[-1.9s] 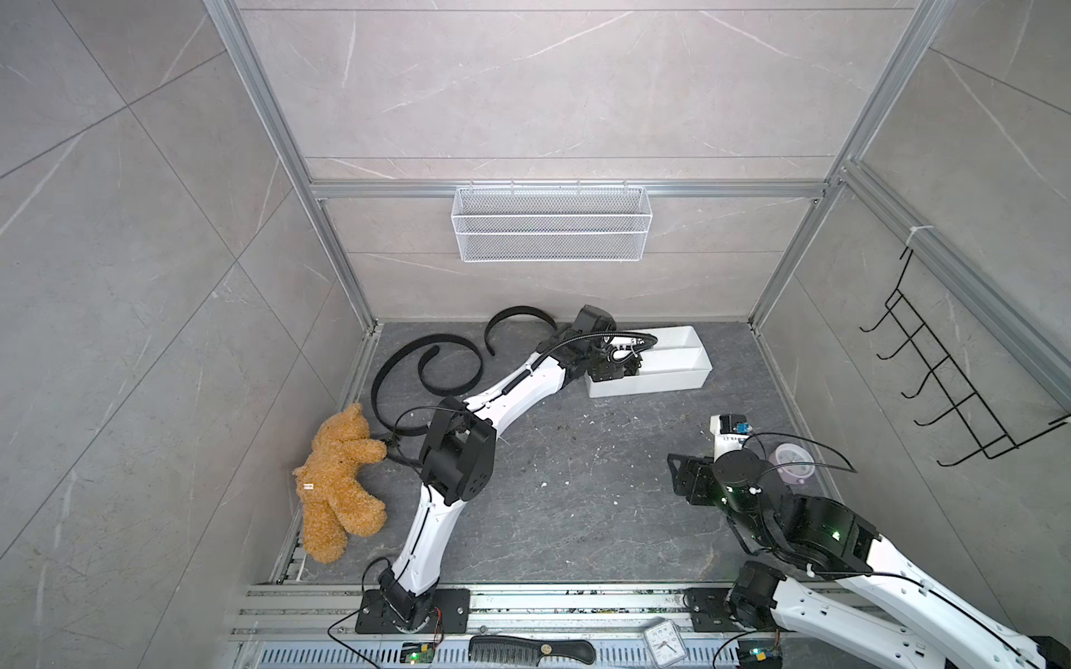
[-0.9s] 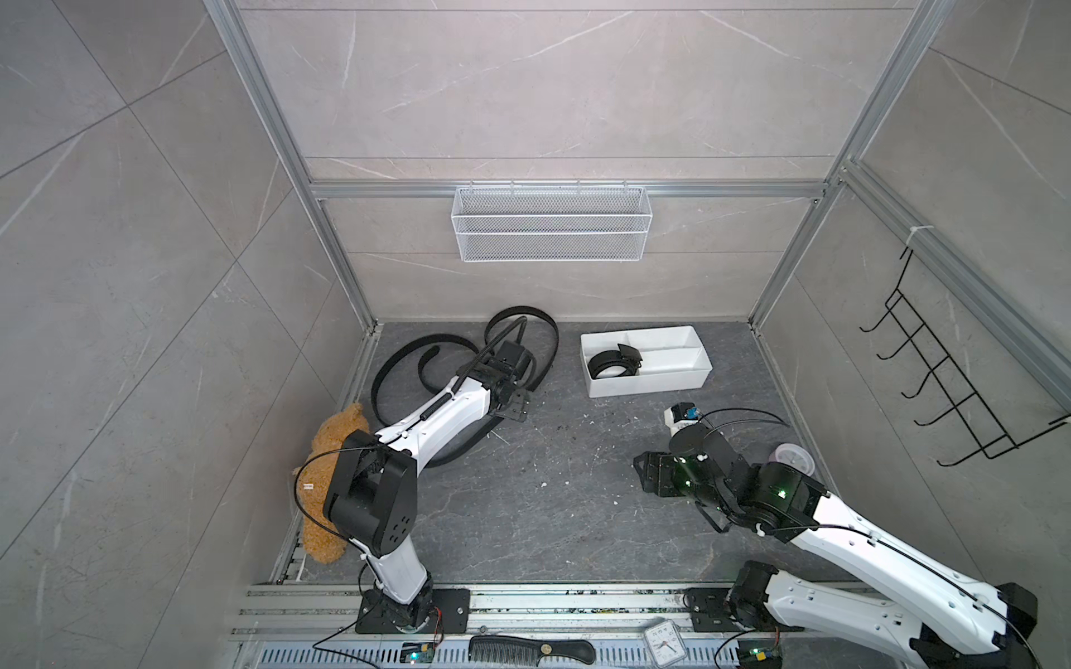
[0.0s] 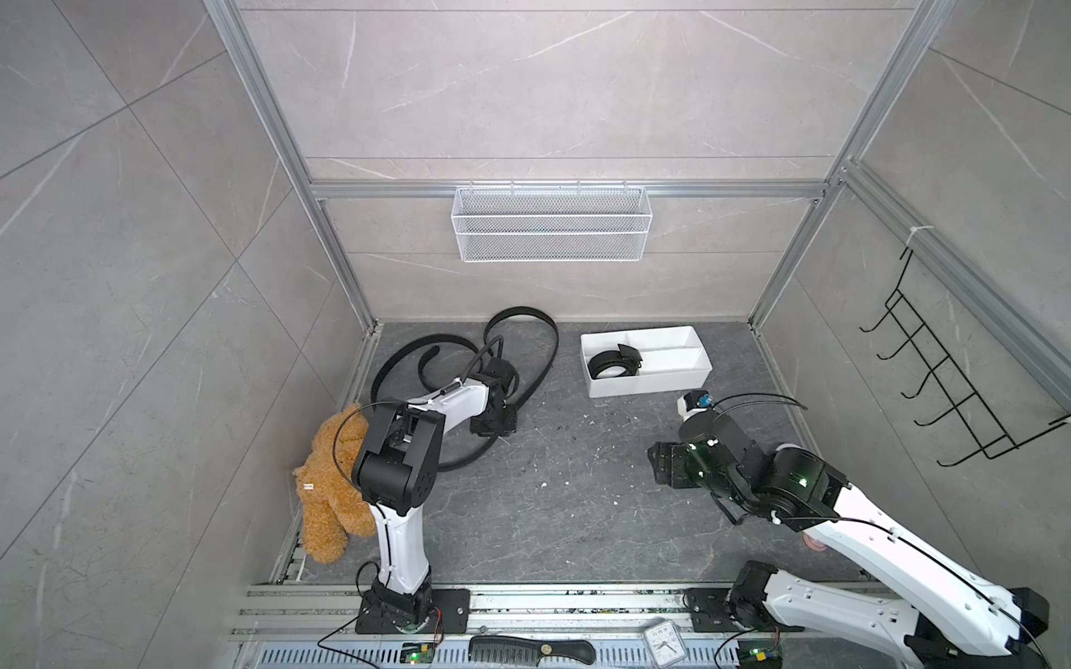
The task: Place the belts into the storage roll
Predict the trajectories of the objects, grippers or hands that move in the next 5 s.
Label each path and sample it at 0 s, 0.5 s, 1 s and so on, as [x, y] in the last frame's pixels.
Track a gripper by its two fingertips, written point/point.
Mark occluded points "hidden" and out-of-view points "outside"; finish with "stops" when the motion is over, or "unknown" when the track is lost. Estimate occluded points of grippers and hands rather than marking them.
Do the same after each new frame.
long black belt: [499, 386] [510, 418] [529, 440] [531, 442] [532, 443] [532, 443] [536, 439] [555, 441] [566, 444] [565, 449] [562, 460]
left gripper: [499, 433]/[509, 432] [542, 483]/[551, 478] [567, 510]/[576, 505] [526, 447]/[541, 445] [508, 400]/[526, 399] [508, 386]/[526, 386] [512, 377]/[528, 378] [517, 365]/[530, 364] [515, 362]/[525, 359] [515, 374]/[524, 370] [522, 401]/[532, 397]
right gripper: [658, 480]/[651, 448] [624, 478]/[619, 447] [629, 467]/[626, 435] [598, 494]/[595, 465] [580, 505]/[574, 480] [571, 500]/[564, 477] [587, 496]/[580, 479] [620, 494]/[611, 483] [633, 492]/[625, 482] [630, 491]/[622, 479] [619, 493]/[612, 476]

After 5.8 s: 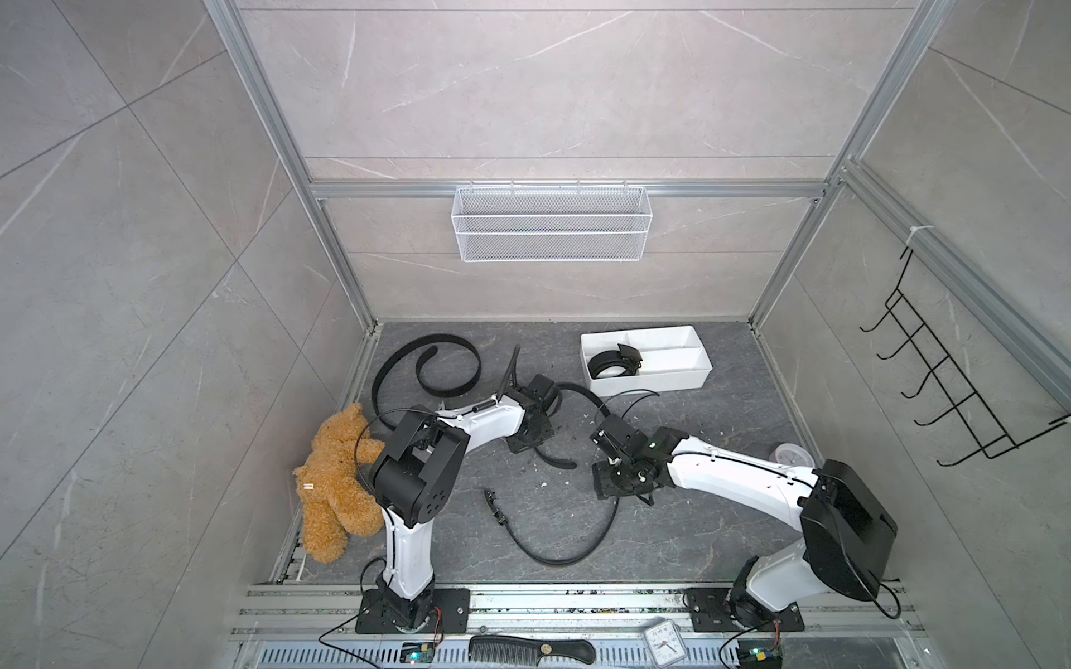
long black belt: [559, 477] [560, 477] [561, 477] [562, 477] [564, 476] [567, 475] [567, 475] [572, 470] [577, 465] stops
left gripper: [534, 443]/[544, 438] [535, 441]/[548, 435] [527, 481]/[547, 472] [526, 524]/[547, 513] [530, 531]/[551, 520] [529, 533]/[549, 523] [524, 540]/[540, 533] [541, 514]/[554, 508] [558, 486]/[571, 480] [575, 463]/[587, 458] [585, 473]/[598, 469]
right gripper: [602, 497]/[596, 472] [595, 486]/[587, 461] [576, 472]/[566, 451] [562, 462]/[551, 445] [562, 462]/[550, 447] [564, 465]/[552, 451] [565, 467]/[554, 453] [591, 463]/[581, 445] [618, 459]/[609, 437] [642, 455]/[635, 431] [650, 459]/[642, 440]

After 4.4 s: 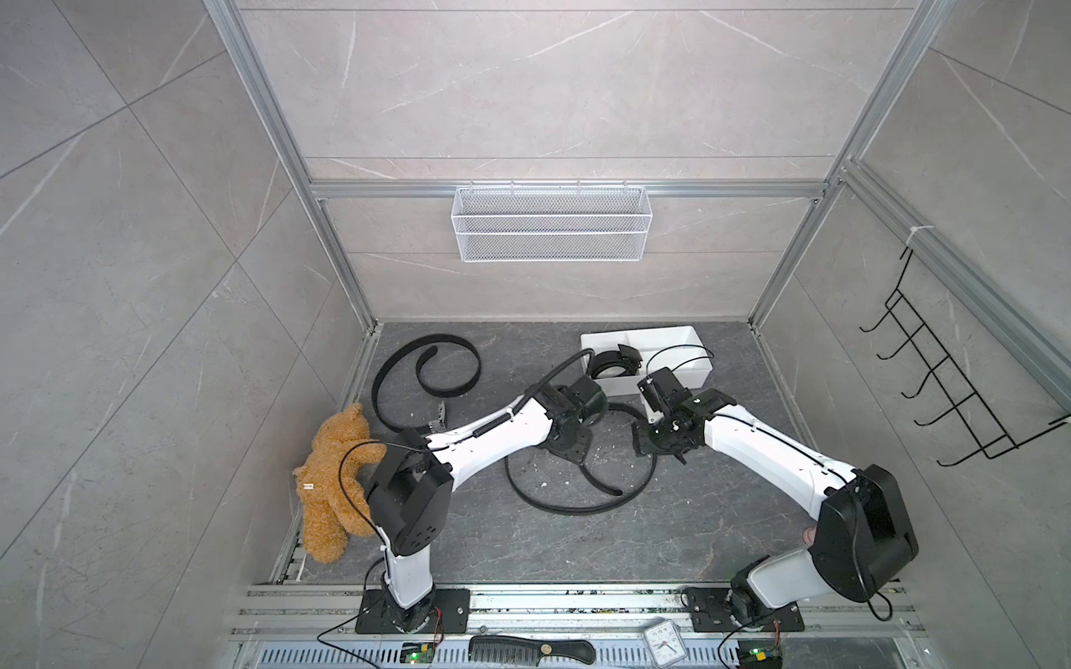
long black belt: [581, 460] [581, 460] [580, 461] [576, 472] [572, 473] [576, 475] [577, 476] [573, 473] [567, 467] [559, 459] [555, 457]
left gripper: [574, 462]/[586, 457] [583, 472]/[597, 468] [594, 481]/[609, 478] [613, 473]/[627, 468] [576, 480]/[596, 477] [514, 529]/[534, 518] [516, 525]/[529, 518] [516, 482]/[526, 478] [523, 427]/[534, 425] [529, 395]/[539, 394] [521, 386]/[536, 384]
right gripper: [641, 455]/[634, 430] [649, 458]/[641, 438] [655, 464]/[647, 449] [639, 500]/[633, 487] [639, 490]/[636, 468] [596, 470]/[587, 452] [593, 480]/[584, 462] [591, 506]/[581, 491] [584, 540]/[573, 526] [576, 566]/[564, 553] [578, 570]/[565, 556]

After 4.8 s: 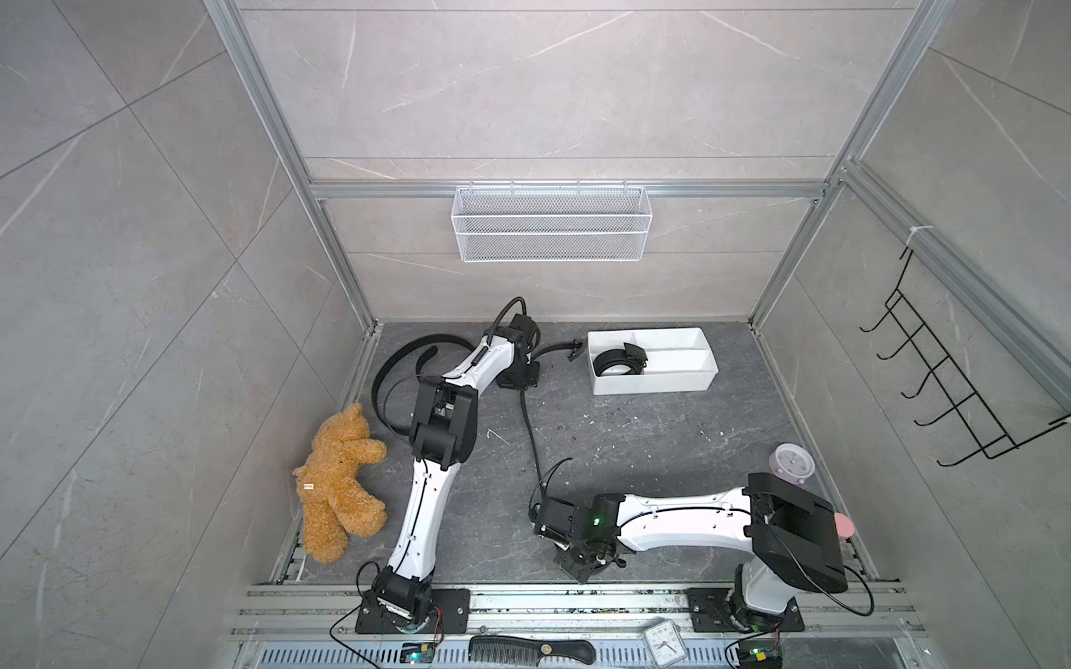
left gripper: [519, 386]/[529, 385] [525, 386]/[546, 383] [508, 432]/[528, 426] [515, 453]/[533, 448] [516, 460]/[531, 458] [531, 432]/[543, 431] [552, 445]/[564, 447] [550, 465]/[563, 465] [547, 484]/[563, 482] [548, 502]/[566, 498] [562, 512]/[582, 505]
right gripper: [577, 577]/[564, 564] [579, 559]/[567, 545] [579, 559]/[568, 546] [580, 565]/[568, 553] [579, 574]/[567, 562] [566, 577]/[554, 565] [553, 573]/[538, 561] [574, 554]/[561, 537] [596, 534]/[583, 514] [615, 515]/[603, 492] [626, 500]/[615, 477]

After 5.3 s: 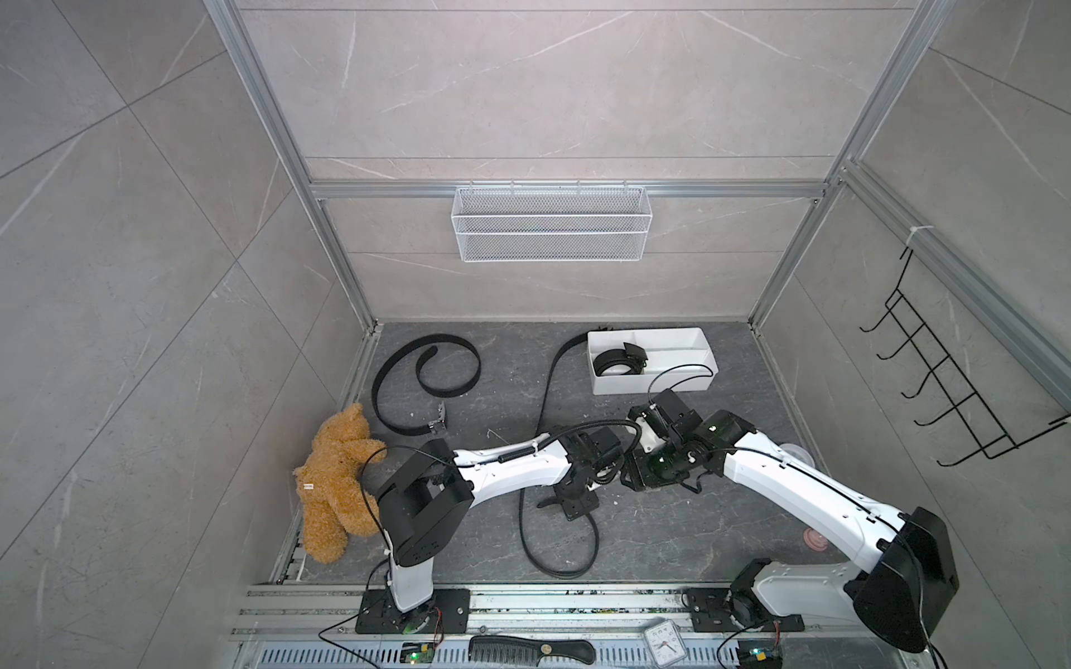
long black belt: [556, 463] [556, 460] [554, 457] [551, 455] [551, 455] [551, 455] [551, 455] [552, 465] [574, 467] [583, 475] [557, 478]
left gripper: [571, 518]/[592, 508] [555, 525]/[574, 514] [542, 528]/[557, 518] [537, 528]/[548, 521] [533, 528]/[545, 524] [527, 525]/[539, 524] [520, 522]/[532, 520] [510, 519]/[522, 518] [510, 505]/[522, 503] [516, 484]/[528, 483] [516, 477]/[527, 476]
right gripper: [633, 490]/[623, 468] [603, 449]/[593, 428] [562, 413]/[552, 393] [532, 402]/[521, 386] [540, 408]/[527, 396] [542, 410]/[531, 399] [552, 420]/[542, 411] [589, 462]/[579, 453] [635, 494]/[625, 486] [646, 531]/[637, 521] [598, 544]/[589, 533]

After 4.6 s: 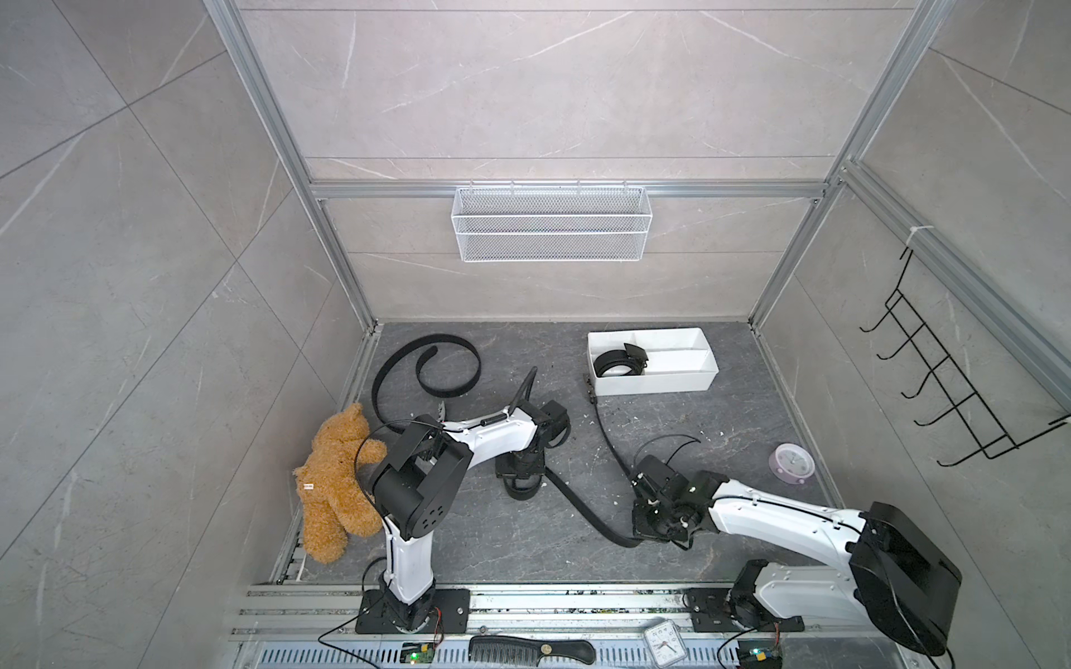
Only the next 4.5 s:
long black belt: [584, 477] [551, 478] [563, 466] [571, 457] [574, 465] [580, 488] [567, 506] [575, 505] [583, 499] [599, 480]
left gripper: [517, 480]/[529, 478] [515, 477]/[527, 475] [516, 476]/[528, 474] [517, 475]/[529, 473] [516, 474]/[528, 473] [515, 473]/[527, 472] [517, 471]/[529, 469] [518, 471]/[530, 469] [521, 469]/[532, 467] [546, 442]/[558, 440]
right gripper: [646, 539]/[638, 529] [586, 545]/[577, 534] [601, 495]/[596, 472] [607, 450]/[600, 427] [617, 448]/[606, 439] [649, 499]/[640, 491] [619, 535]/[611, 525] [636, 525]/[628, 515] [657, 524]/[649, 514] [666, 535]/[657, 524]

